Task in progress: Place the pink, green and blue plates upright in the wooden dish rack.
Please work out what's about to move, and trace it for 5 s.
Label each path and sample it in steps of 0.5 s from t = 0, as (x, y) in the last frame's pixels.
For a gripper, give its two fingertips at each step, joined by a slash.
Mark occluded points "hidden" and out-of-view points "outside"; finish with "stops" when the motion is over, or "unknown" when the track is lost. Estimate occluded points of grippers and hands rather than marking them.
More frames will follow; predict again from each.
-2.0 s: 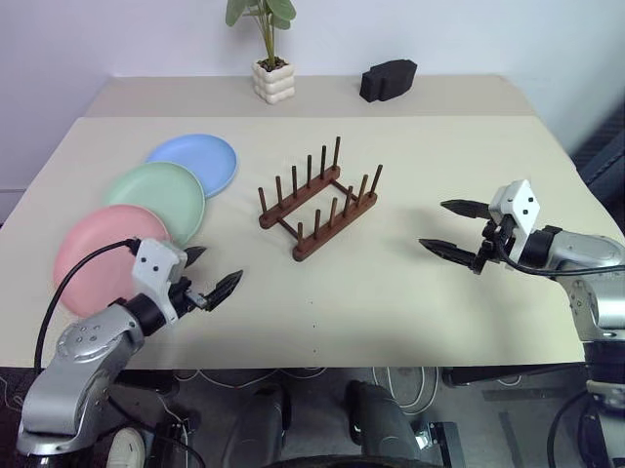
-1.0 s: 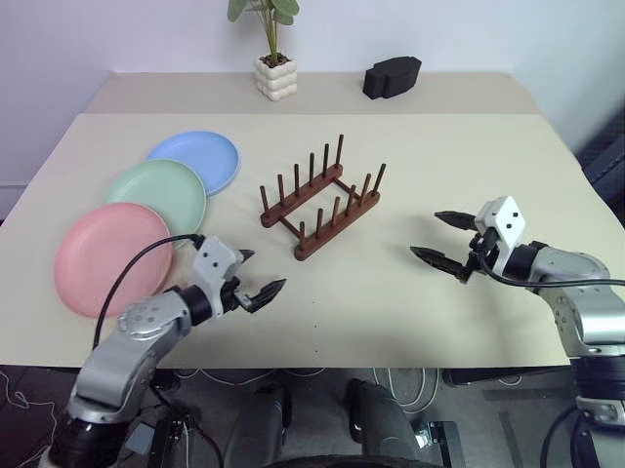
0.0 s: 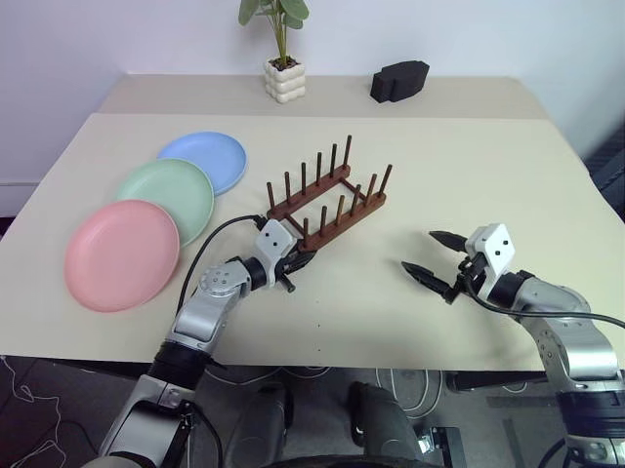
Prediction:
wooden dish rack: (327, 203) (343, 214) (363, 228) (371, 234) (371, 230) (371, 224) stops
left gripper: (295, 237)/(316, 251) (299, 241)/(317, 260) (304, 246)/(319, 271) (301, 277)/(303, 280) (325, 275)/(327, 279) (322, 260)/(325, 263) (302, 249)/(311, 258) (190, 229)/(222, 239) (63, 232)/(110, 228) (71, 275)/(103, 259) (77, 278)/(85, 270)
right gripper: (429, 232)/(401, 262) (433, 246)/(408, 273) (439, 260)/(416, 283) (432, 281)/(430, 285) (415, 263)/(413, 266) (409, 259)/(407, 262) (411, 254)/(409, 256) (398, 246)/(397, 249) (373, 250)/(372, 253) (369, 253)/(368, 256) (367, 256)/(366, 259)

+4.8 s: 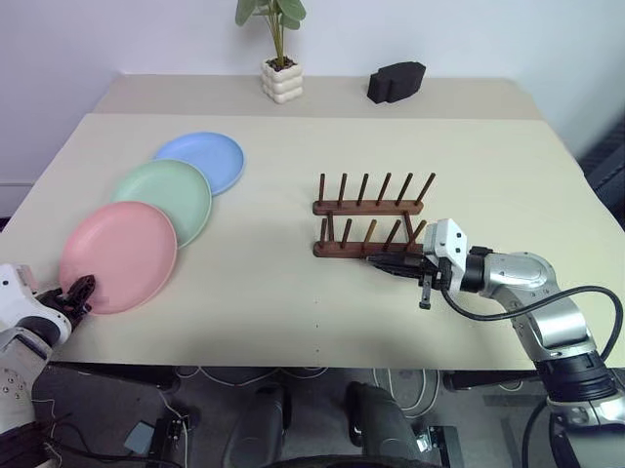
pink plate: (117, 258) (123, 248) (158, 173) (226, 88) (294, 75) (311, 80) (320, 78) (408, 37) (468, 58) (467, 108) (460, 138)
left gripper: (83, 286)/(93, 276) (68, 265)/(74, 260) (88, 179)/(92, 176) (149, 84)/(155, 81) (220, 64)/(226, 61) (236, 68)/(242, 66) (190, 36)/(232, 26) (165, 92)/(222, 93) (218, 197)/(258, 218) (260, 237)/(293, 265) (278, 244)/(308, 274)
right gripper: (367, 256)/(366, 259) (368, 256)/(367, 259) (361, 203)/(352, 234) (335, 139)/(322, 199) (305, 131)/(302, 188) (305, 150)/(307, 177) (313, 155)/(317, 165) (396, 84)/(412, 85) (479, 73)/(495, 73) (495, 110)/(506, 112) (489, 132)/(498, 134)

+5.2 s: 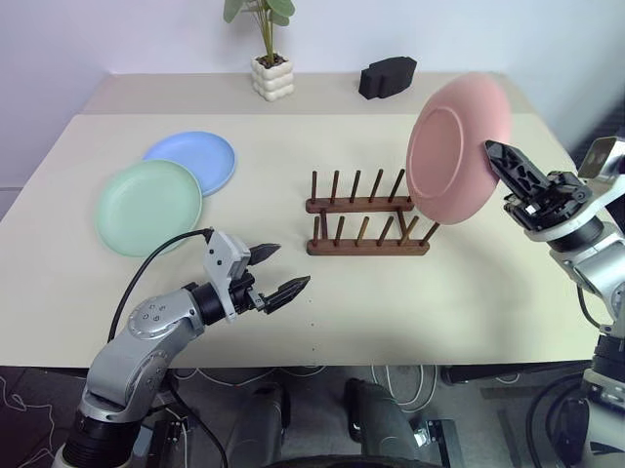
pink plate: (458, 148) (450, 170) (435, 184) stops
green plate: (149, 208) (149, 208) (149, 208) (149, 208) (149, 208) (150, 208) (150, 209) (148, 176) (235, 64) (276, 87) (293, 91)
left gripper: (281, 246)/(311, 276) (281, 244)/(311, 275) (278, 246)/(309, 277) (214, 210)/(252, 230) (99, 191)/(139, 189) (75, 234)/(97, 224) (101, 230)/(106, 226) (87, 190)/(93, 187) (152, 40)/(159, 38) (205, 59)/(212, 58) (222, 63)/(228, 62)
right gripper: (485, 141)/(495, 143) (477, 156)/(485, 157) (474, 161)/(479, 152) (462, 117)/(457, 135) (352, 144)/(340, 201) (330, 164)/(320, 220) (330, 173)/(321, 229) (331, 171)/(321, 229) (313, 145)/(306, 201) (298, 131)/(294, 184) (290, 161)/(295, 178)

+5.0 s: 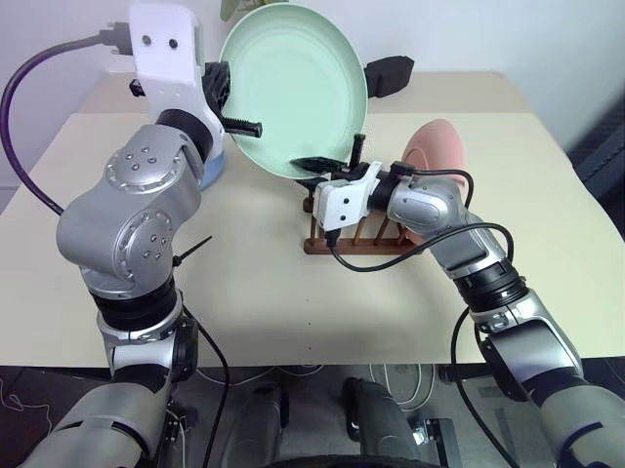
green plate: (293, 91) (286, 85) (311, 21) (395, 24) (383, 119) (390, 129) (389, 149) (386, 165) (381, 183) stops
left gripper: (222, 63)/(228, 62) (119, 18)/(170, 18) (26, 28)/(103, 25) (225, 214)/(262, 244) (276, 236)/(307, 270) (276, 234)/(308, 268) (276, 234)/(308, 268) (276, 233)/(308, 267) (275, 233)/(308, 266) (276, 230)/(308, 263) (256, 224)/(286, 250)
right gripper: (290, 161)/(295, 178) (287, 158)/(292, 171) (303, 92)/(301, 100) (397, 41)/(422, 38) (389, 125)/(407, 125) (394, 127)/(411, 128) (392, 144)/(407, 145) (389, 153)/(404, 155) (384, 153)/(408, 155) (390, 137)/(417, 134) (389, 120)/(405, 119)

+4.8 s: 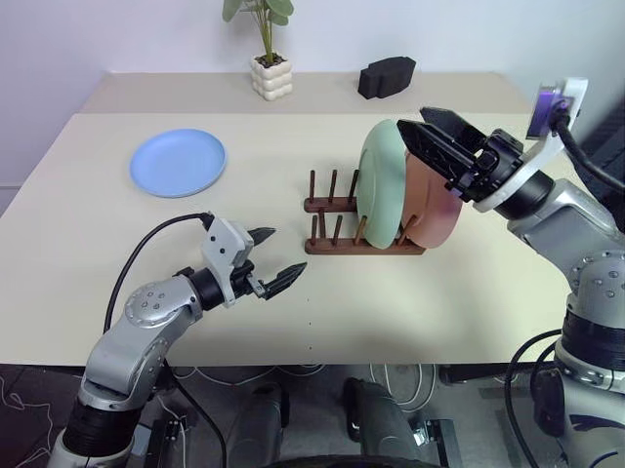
green plate: (381, 183) (381, 183) (381, 183) (381, 183) (381, 183) (381, 183) (381, 183) (381, 183) (381, 183) (395, 185) (401, 186)
blue plate: (177, 163) (181, 159) (186, 155) (190, 151) (196, 148) (202, 145) (207, 132) (214, 83) (279, 55) (288, 60) (290, 64)
left gripper: (276, 229)/(308, 262) (226, 215)/(254, 233) (176, 201)/(201, 203) (148, 192)/(169, 184) (154, 186)/(170, 179) (161, 179)/(170, 175) (163, 163)/(169, 159) (157, 114)/(163, 110) (204, 62)/(211, 60) (209, 64)/(216, 62) (210, 66)/(217, 64)
right gripper: (397, 121)/(421, 109) (376, 120)/(381, 134) (355, 119)/(340, 158) (342, 122)/(317, 176) (341, 128)/(317, 181) (340, 133)/(316, 186) (340, 134)/(315, 188) (336, 125)/(313, 183) (299, 120)/(297, 180) (295, 131)/(296, 161) (290, 141)/(295, 152)

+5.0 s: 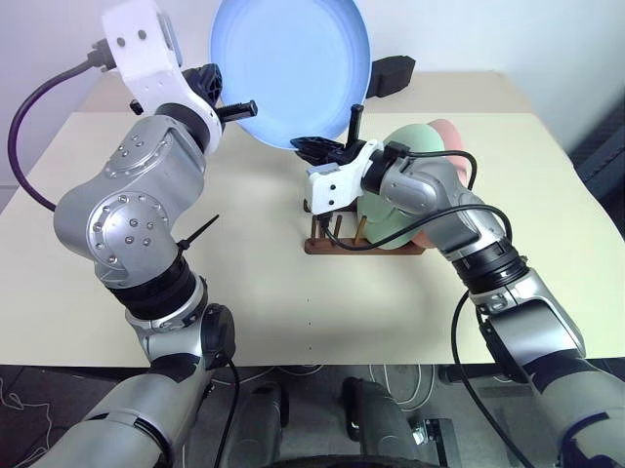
pink plate: (434, 183) (434, 183) (438, 184) (450, 185) (456, 187) (457, 187) (456, 187) (454, 186) (453, 186) (454, 187) (458, 188)
blue plate: (290, 64) (277, 48) (276, 16) (295, 47) (310, 100) (316, 136) (322, 142) (326, 148) (326, 169) (326, 183) (329, 184)
left gripper: (210, 66)/(217, 64) (74, 19)/(128, 18) (89, 91)/(150, 97) (183, 191)/(227, 210) (219, 221)/(255, 247) (226, 228)/(261, 254) (228, 223)/(263, 248) (233, 215)/(268, 240) (235, 219)/(270, 244) (237, 223)/(271, 248) (243, 224)/(277, 251)
right gripper: (290, 141)/(295, 152) (276, 125)/(280, 137) (280, 70)/(268, 83) (295, 68)/(302, 71) (304, 101)/(325, 98) (309, 122)/(322, 121) (316, 121)/(327, 120) (321, 119)/(331, 118) (315, 115)/(323, 112) (321, 110)/(329, 105) (376, 102)/(385, 95)

